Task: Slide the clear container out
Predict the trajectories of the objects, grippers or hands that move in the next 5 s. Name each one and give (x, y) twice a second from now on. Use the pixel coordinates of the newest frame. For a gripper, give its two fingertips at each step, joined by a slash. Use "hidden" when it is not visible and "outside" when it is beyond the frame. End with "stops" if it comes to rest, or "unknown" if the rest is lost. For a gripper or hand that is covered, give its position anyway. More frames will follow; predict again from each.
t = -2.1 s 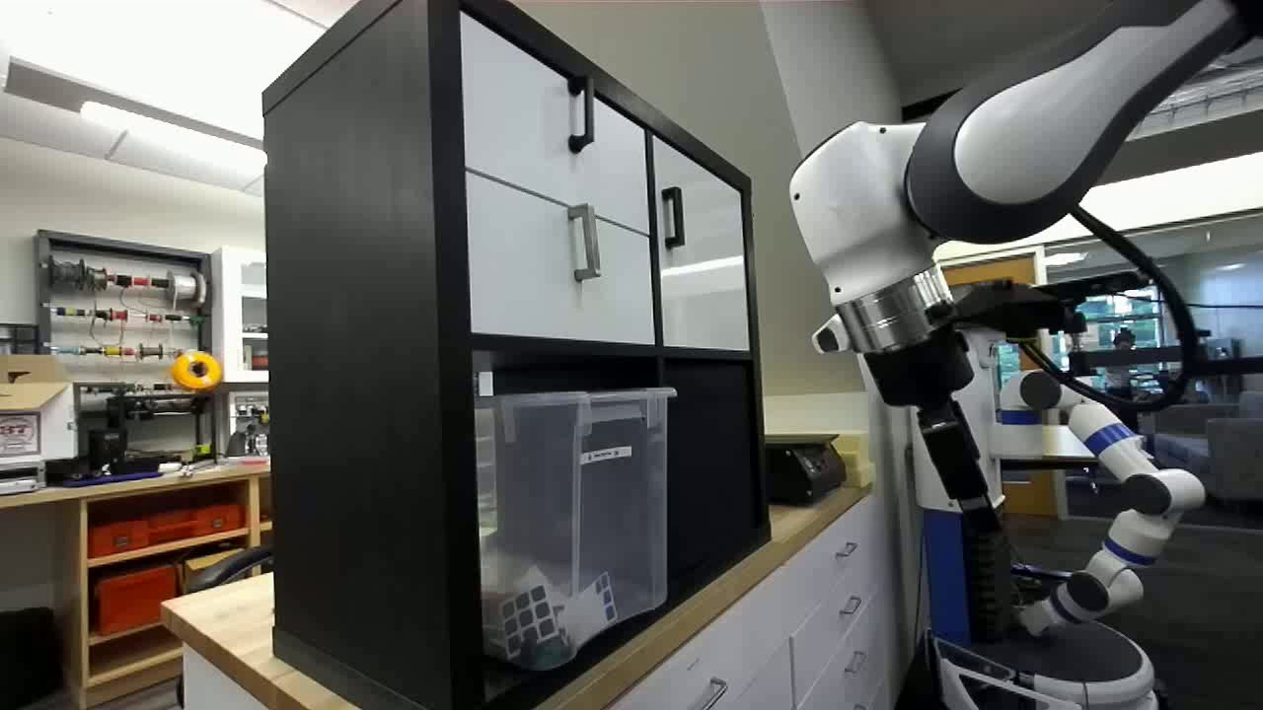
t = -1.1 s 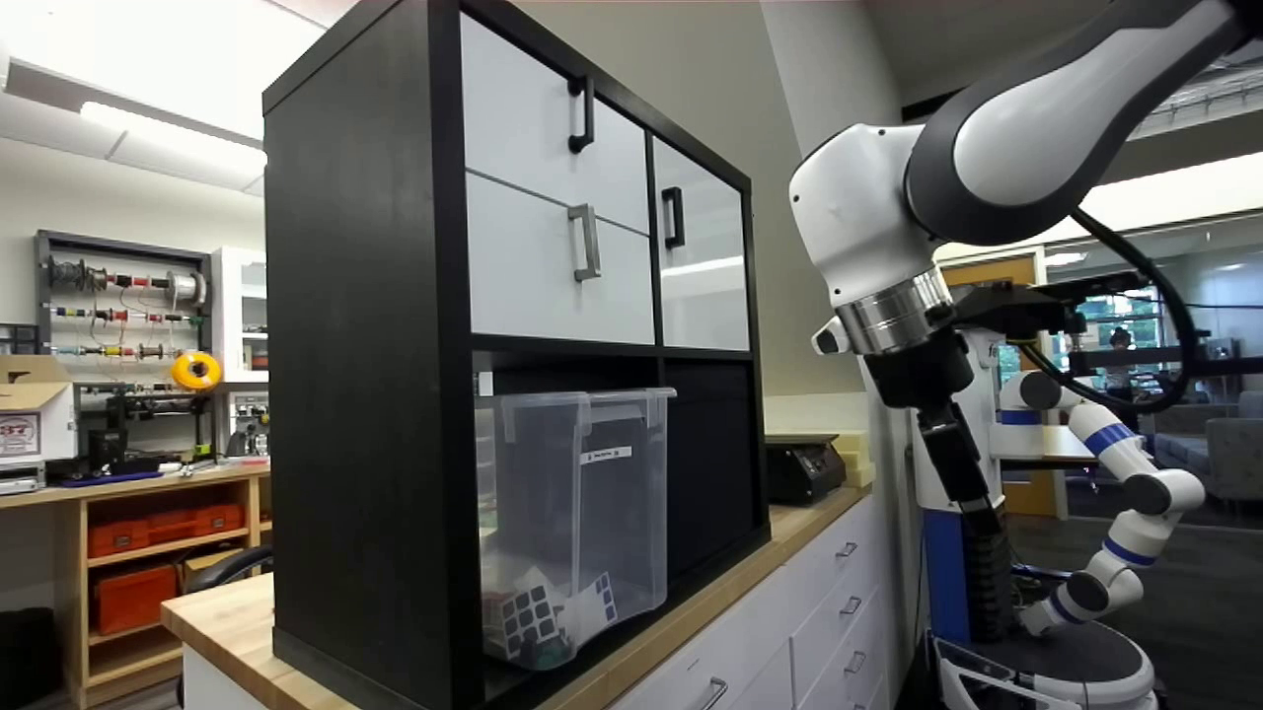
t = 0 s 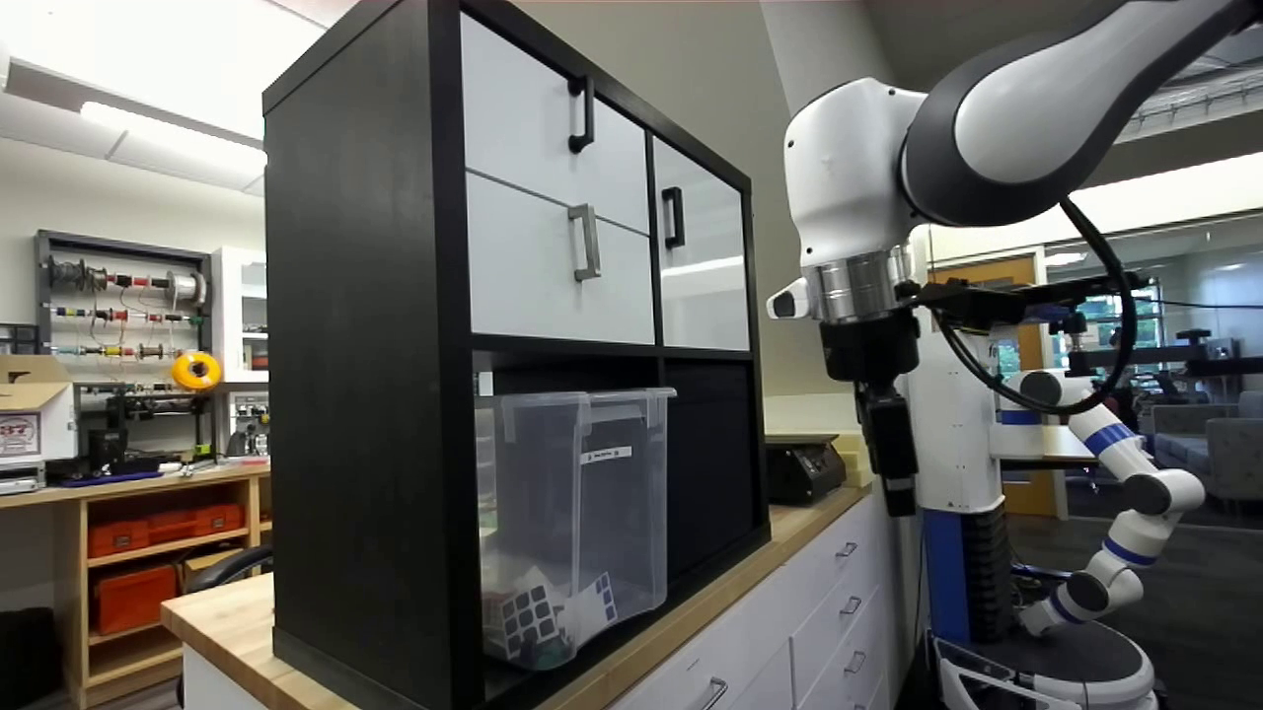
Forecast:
gripper: (883, 472)/(900, 513) (813, 446)/(834, 482) (746, 433)/(763, 468) (735, 436)/(751, 471) (734, 435)/(749, 470) (709, 411)/(719, 443) (669, 394)/(673, 426) (643, 375)/(645, 410) (621, 371)/(626, 410) (602, 378)/(612, 422) (583, 378)/(597, 425)

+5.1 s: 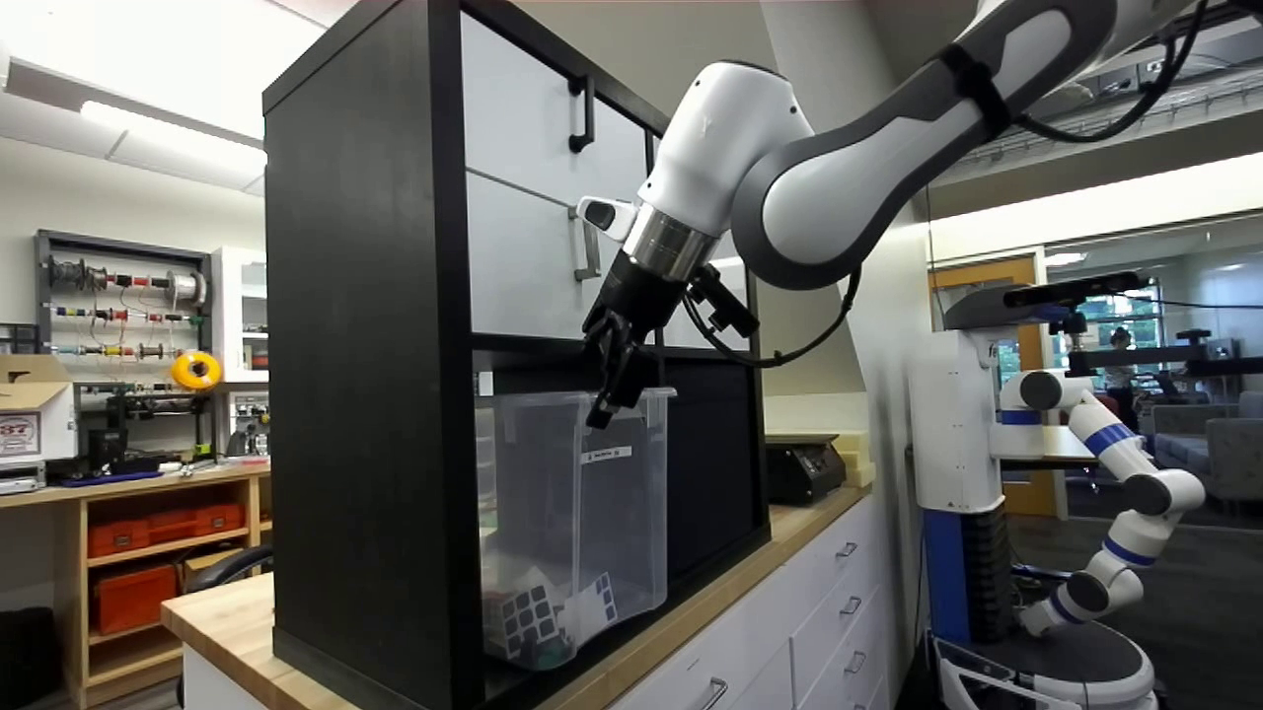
clear plastic container: (549, 519) (549, 519) (552, 520) (555, 521) (561, 523) (580, 527) (594, 529) stops
gripper: (580, 378)/(594, 424) (557, 384)/(571, 431) (554, 407)/(562, 435) (551, 424)/(557, 437) (572, 433)/(577, 441) (602, 428)/(608, 435) (632, 426)/(640, 433) (636, 384)/(671, 412) (662, 354)/(720, 386) (717, 325)/(766, 333) (750, 341)/(776, 346)

